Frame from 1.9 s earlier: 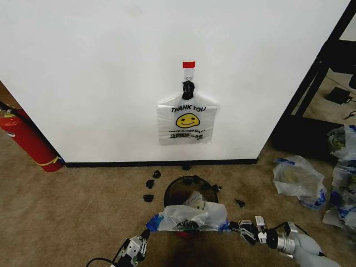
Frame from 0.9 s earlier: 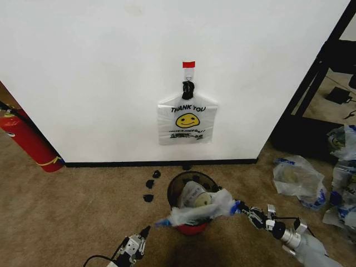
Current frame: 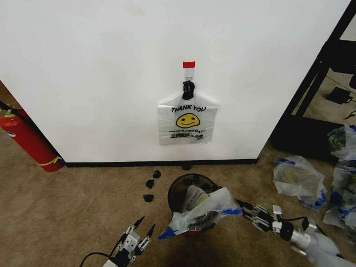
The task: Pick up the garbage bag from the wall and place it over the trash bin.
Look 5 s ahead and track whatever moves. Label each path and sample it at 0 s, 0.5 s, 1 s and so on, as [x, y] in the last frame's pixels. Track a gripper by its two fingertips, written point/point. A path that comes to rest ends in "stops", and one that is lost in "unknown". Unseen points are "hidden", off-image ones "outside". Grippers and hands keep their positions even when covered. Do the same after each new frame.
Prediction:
translucent smiley bag with blue handles: [200, 212] [200, 212] [200, 212] [200, 212] [201, 211] [207, 208] [213, 205] [199, 197] [189, 198] [193, 208] [195, 212]
red trash bin with black rim: [193, 204] [193, 204] [193, 204] [193, 204] [194, 204] [196, 202] [199, 199] [185, 199] [177, 206] [181, 214] [182, 216]
robot's left gripper: [144, 219]/[153, 225] [138, 204]/[158, 216] [164, 163]/[182, 172] [172, 177]/[189, 187] [177, 177]/[191, 185] [185, 180]/[192, 183] [190, 183]/[191, 183] [159, 177]/[159, 177] [153, 207]/[153, 207] [156, 208]/[160, 206] [144, 178]/[161, 174]
robot's right gripper: [240, 202]/[239, 208] [260, 185]/[260, 203] [243, 146]/[227, 160] [272, 133]/[249, 136] [271, 141]/[248, 145] [278, 143]/[254, 145] [280, 143]/[256, 145] [276, 144]/[253, 147] [268, 143]/[246, 146] [269, 146]/[246, 150] [268, 148]/[246, 152]

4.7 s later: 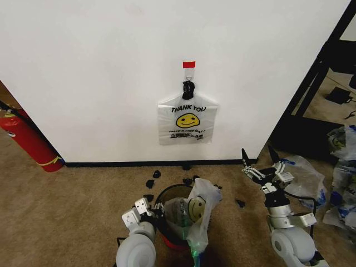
robot's left gripper: [150, 204]/[159, 199] [162, 185]/[184, 184] [189, 212]/[211, 222] [199, 215]/[218, 222] [207, 214]/[213, 217] [196, 204]/[197, 204] [192, 205]/[193, 205] [200, 208]/[200, 208] [188, 206]/[188, 206] stops
robot's right gripper: [268, 146]/[246, 150] [269, 148]/[246, 152] [253, 160]/[238, 176] [251, 161]/[235, 176] [250, 164]/[234, 178] [246, 167]/[231, 183] [237, 180]/[225, 194] [237, 186]/[226, 202] [233, 189]/[222, 206] [228, 192]/[217, 207] [213, 197]/[204, 209]

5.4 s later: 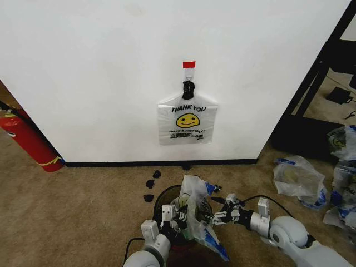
translucent smiley bag with blue handles: [197, 212] [198, 211] [198, 213] [199, 214] [203, 202] [205, 195] [203, 194] [200, 194] [200, 194] [201, 194] [209, 193]
red trash bin with black rim: [182, 216] [185, 218] [187, 224] [189, 224] [194, 210] [197, 201] [195, 201] [192, 201] [192, 201] [192, 201] [201, 196]
robot's left gripper: [187, 206]/[187, 206] [188, 206]/[188, 206] [190, 206]/[190, 206] [193, 205]/[193, 205] [186, 194]/[186, 194] [196, 201]/[204, 204] [192, 197]/[212, 205] [190, 194]/[211, 201] [195, 193]/[209, 198] [201, 195]/[202, 195] [190, 183]/[190, 183]
robot's right gripper: [211, 199]/[201, 211] [207, 201]/[201, 206] [203, 213]/[203, 213] [207, 195]/[207, 195] [222, 193]/[222, 193] [218, 187]/[218, 187] [215, 188]/[215, 188] [213, 188]/[213, 188] [213, 188]/[213, 188] [214, 187]/[214, 187] [220, 183]/[220, 183]

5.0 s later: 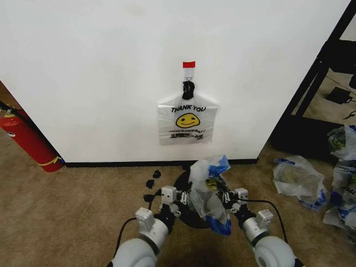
translucent smiley bag with blue handles: [209, 193] [210, 190] [211, 186] [207, 184] [199, 186] [196, 186] [197, 187] [198, 188] [200, 189] [197, 188] [195, 184]
red trash bin with black rim: [201, 196] [201, 194] [201, 191] [198, 189] [194, 191] stops
robot's left gripper: [190, 183]/[190, 183] [175, 180]/[175, 180] [181, 182]/[181, 182] [196, 176]/[204, 182] [195, 177]/[210, 196] [186, 174]/[201, 192] [185, 172]/[199, 188] [190, 176]/[197, 183] [191, 177]/[191, 177] [173, 169]/[173, 169] [162, 169]/[162, 169]
robot's right gripper: [220, 183]/[220, 183] [220, 177]/[220, 177] [226, 175]/[226, 175] [218, 174]/[218, 174] [212, 176]/[212, 176] [210, 175]/[210, 175] [211, 175]/[211, 175] [212, 176]/[212, 176] [214, 177]/[214, 177] [215, 176]/[214, 176] [213, 173]/[213, 173]

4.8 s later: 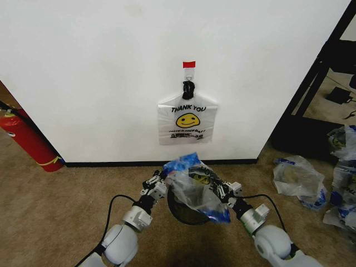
translucent smiley bag with blue handles: [195, 187] [195, 180] [194, 177] [196, 176] [206, 169] [204, 167] [199, 168] [199, 168] [202, 166] [206, 164] [197, 164]
red trash bin with black rim: [194, 194] [195, 186] [194, 176] [198, 175] [207, 169] [206, 166] [202, 167] [202, 166] [205, 163] [207, 160] [200, 162]
robot's left gripper: [164, 168]/[164, 168] [163, 169]/[163, 169] [159, 166]/[164, 169] [143, 167]/[159, 175] [151, 170]/[171, 177] [178, 189]/[198, 188] [179, 191]/[195, 190] [189, 190]/[194, 190] [191, 192]/[191, 192] [183, 192]/[184, 192] [171, 184]/[171, 184]
robot's right gripper: [212, 175]/[212, 175] [216, 166]/[216, 166] [216, 162]/[216, 162] [221, 164]/[221, 164] [235, 161]/[235, 161] [229, 165]/[229, 164] [225, 165]/[225, 165] [226, 163]/[226, 163] [226, 161]/[226, 161] [230, 160]/[230, 160] [222, 163]/[222, 163]

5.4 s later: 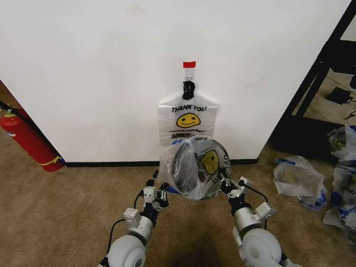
translucent smiley bag with blue handles: [195, 167] [195, 166] [199, 166] [203, 166] [189, 169] [174, 172] [164, 174] [160, 178] [160, 178] [162, 177] [162, 177]
red trash bin with black rim: [199, 167] [198, 166] [202, 166] [207, 164] [192, 166] [175, 169] [165, 169] [160, 170] [161, 169] [163, 169] [165, 171]
robot's left gripper: [166, 182]/[166, 182] [158, 186]/[164, 187] [144, 186]/[161, 188] [160, 192]/[179, 199] [162, 172]/[183, 175] [180, 181]/[191, 183] [167, 175]/[168, 175] [161, 176]/[161, 175] [162, 177]/[162, 177] [161, 181]/[161, 181] [158, 177]/[158, 177]
robot's right gripper: [221, 168]/[221, 168] [220, 167]/[220, 167] [226, 168]/[225, 168] [227, 167]/[227, 167] [224, 166]/[224, 166] [198, 171]/[198, 171] [191, 168]/[191, 168] [183, 171]/[183, 171] [186, 172]/[186, 172] [188, 170]/[188, 170] [185, 174]/[185, 174]

